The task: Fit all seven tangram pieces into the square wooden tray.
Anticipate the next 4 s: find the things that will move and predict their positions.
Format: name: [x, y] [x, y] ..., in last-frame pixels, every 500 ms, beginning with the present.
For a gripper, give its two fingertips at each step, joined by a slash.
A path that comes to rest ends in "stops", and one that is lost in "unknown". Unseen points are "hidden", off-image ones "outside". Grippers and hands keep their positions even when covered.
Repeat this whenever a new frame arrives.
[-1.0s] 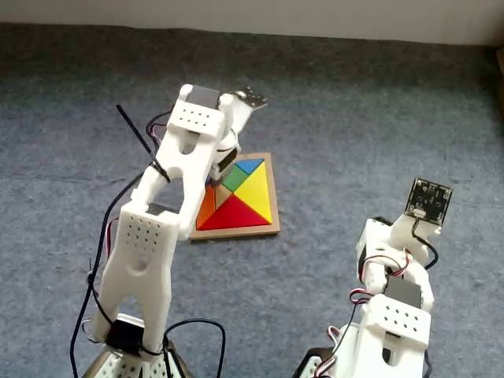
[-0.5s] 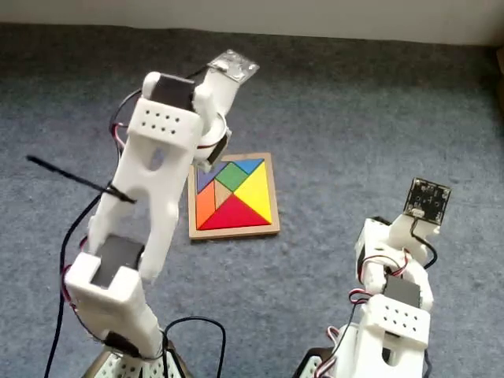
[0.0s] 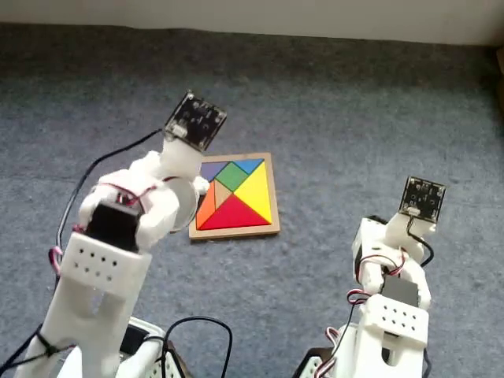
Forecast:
left gripper: [194, 198]/[183, 194] [163, 202]/[154, 198] [147, 217]/[137, 214] [148, 229]/[138, 226] [149, 245]/[139, 242] [149, 275]/[139, 271] [150, 283]/[139, 280] stops
right gripper: [371, 220]/[381, 224] [361, 228]/[373, 230] [340, 217]/[352, 220] [321, 218]/[332, 220] [308, 230]/[319, 230] [310, 270]/[321, 269] stops

